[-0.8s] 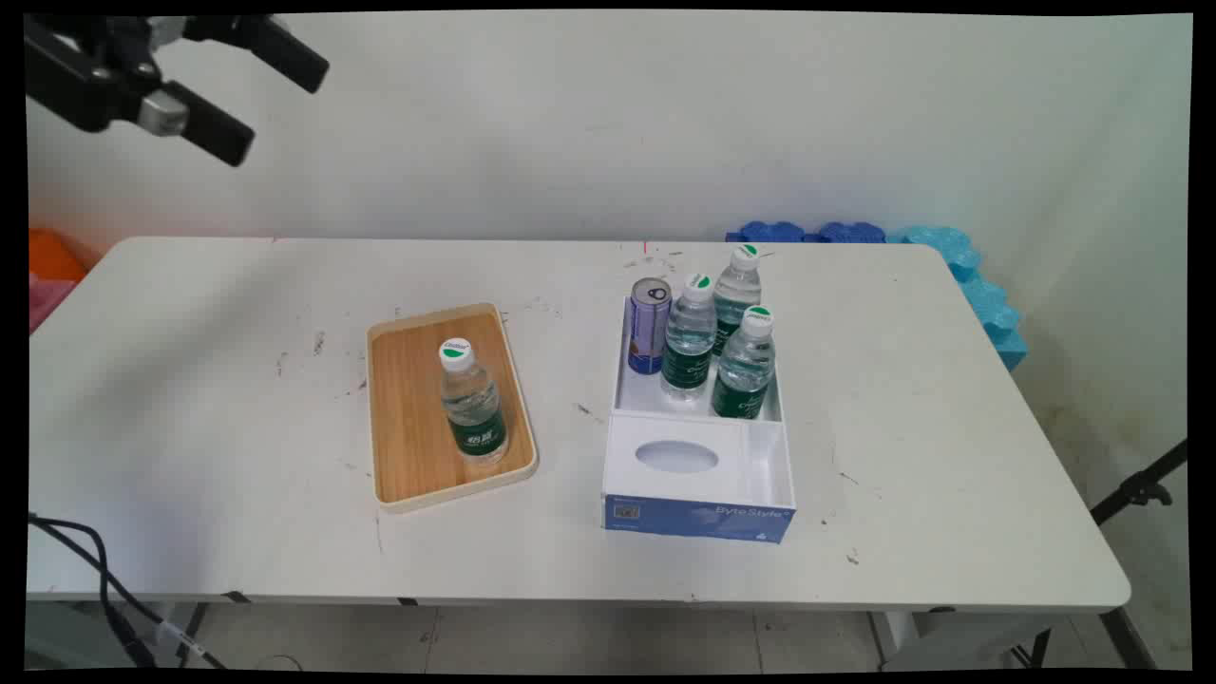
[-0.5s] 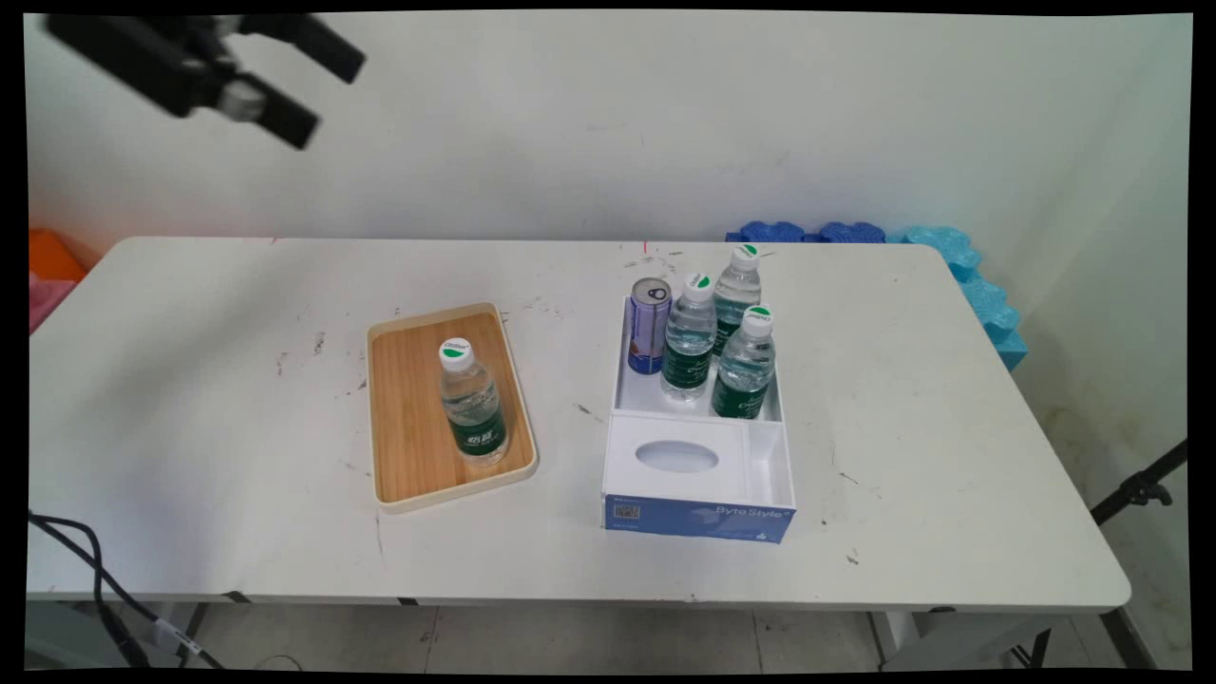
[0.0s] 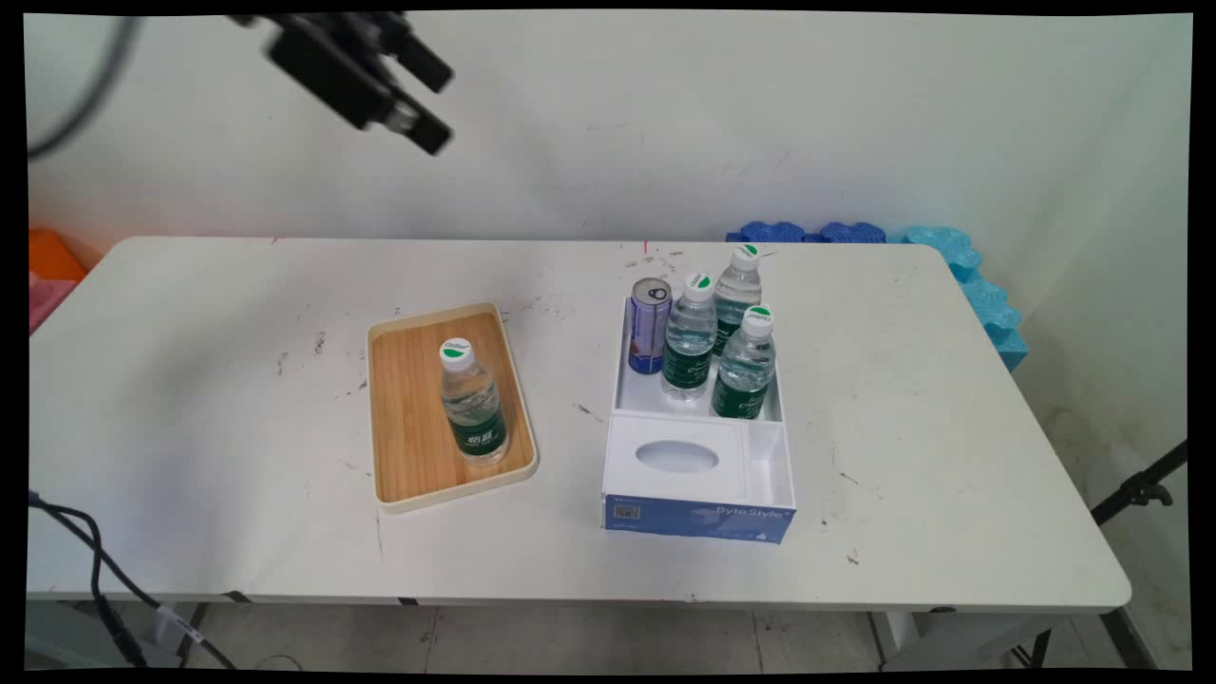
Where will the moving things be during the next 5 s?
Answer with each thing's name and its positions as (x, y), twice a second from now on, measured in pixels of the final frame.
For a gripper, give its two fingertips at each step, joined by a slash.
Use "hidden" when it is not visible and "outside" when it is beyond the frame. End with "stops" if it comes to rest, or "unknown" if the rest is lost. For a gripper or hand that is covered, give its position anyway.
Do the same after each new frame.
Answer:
clear water bottle with green label: (690, 340) (690, 340) (690, 340) (690, 340) (690, 340) (690, 340) (690, 340) (692, 343) (688, 331) (670, 291) (623, 255)
black two-finger gripper: (441, 142)/(445, 80) (542, 164)/(528, 103) (619, 195)/(597, 139) (651, 235)/(628, 180) (676, 277)/(653, 222) (700, 317)/(678, 261) (714, 333)/(692, 279) (719, 339)/(701, 295) (711, 317)/(698, 286) (694, 275)/(681, 241) (645, 239)/(634, 206)

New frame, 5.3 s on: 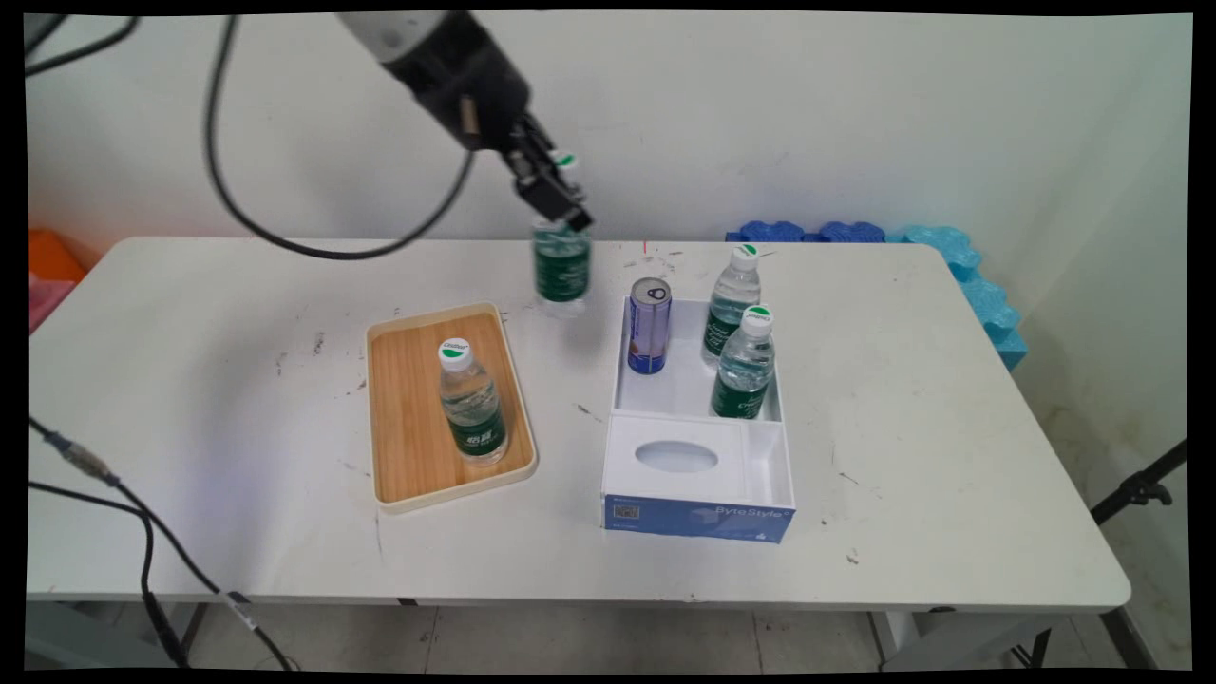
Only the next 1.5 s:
clear water bottle with green label: (562, 237) (473, 250) (459, 269) (459, 284)
black two-finger gripper: (581, 222)/(574, 192) (489, 237)/(483, 206) (473, 257)/(469, 230) (473, 273)/(469, 248)

